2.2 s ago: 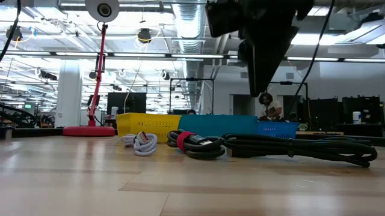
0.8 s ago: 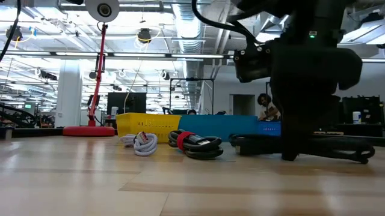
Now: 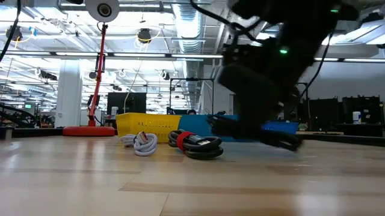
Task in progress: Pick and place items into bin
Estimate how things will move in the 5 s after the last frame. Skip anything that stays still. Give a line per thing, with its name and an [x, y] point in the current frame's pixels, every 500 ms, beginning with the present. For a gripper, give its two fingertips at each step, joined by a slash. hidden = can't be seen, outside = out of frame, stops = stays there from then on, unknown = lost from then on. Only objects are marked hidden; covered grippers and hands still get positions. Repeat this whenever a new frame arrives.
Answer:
long black cable bundle: [255, 132] [220, 76] [223, 87] hidden hidden hidden hidden hidden hidden hidden hidden
robot's left gripper: outside outside outside outside outside outside [174, 33]/[163, 30] [159, 62]/[143, 62] [172, 74]/[153, 76] [198, 112]/[181, 116] [198, 122]/[181, 128]
robot's right gripper: [240, 139]/[242, 138] [214, 84]/[215, 83] [218, 92]/[219, 91] [220, 94]/[222, 91] [270, 81]/[266, 77] [291, 61]/[286, 55] [322, 49]/[315, 46] [345, 36]/[336, 33] [367, 26]/[355, 25] [371, 18]/[359, 18] [374, 17]/[361, 17]

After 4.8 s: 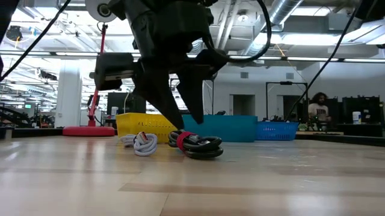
black cable with red strap: [196, 145] [196, 145] [199, 141] [209, 119] [214, 90] [201, 92] [199, 98] [212, 110] hidden hidden hidden
robot's left gripper: [198, 122]/[181, 127] [197, 128]/[180, 134] [193, 147]/[175, 153] [207, 127]/[202, 129] [213, 81]/[210, 84] [194, 91]/[192, 93] [198, 90]/[194, 95] [201, 84]/[194, 90] [180, 90]/[169, 94] [150, 92]/[130, 90] [146, 99]/[118, 98]

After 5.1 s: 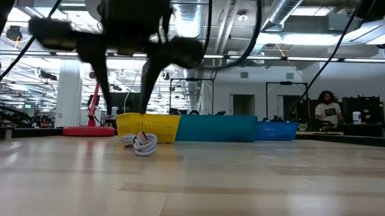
white coiled cable: [140, 143] [143, 143] [140, 144] [138, 144] [157, 125] [189, 82] [208, 51] [216, 58] hidden hidden hidden
robot's left gripper: [136, 112]/[108, 112] [139, 133]/[113, 135] [152, 132]/[129, 136] [137, 151]/[113, 154] [141, 146]/[138, 147] [188, 73]/[186, 74] [203, 52]/[202, 52] [208, 75]/[208, 75] [213, 83]/[213, 83] [198, 84]/[199, 81] outside
robot's right gripper: [376, 15]/[362, 17] [375, 15]/[361, 16] [374, 15]/[361, 16] [374, 15]/[361, 17] [372, 15]/[359, 17] [372, 15]/[359, 17] [375, 14]/[361, 16] [378, 14]/[364, 16] [377, 18]/[364, 19] outside/[374, 18] outside

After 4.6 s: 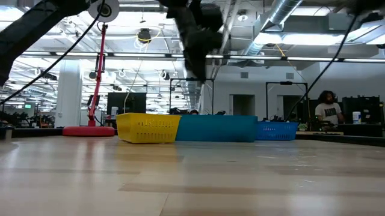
robot's left gripper: [202, 82]/[203, 78] outside outside outside outside [87, 23]/[76, 8] [88, 39]/[80, 26] [92, 51]/[86, 41] [92, 57]/[86, 50] stops
robot's right gripper: [370, 11]/[353, 16] outside outside outside outside outside outside outside/[374, 20] [362, 34]/[341, 44] stops

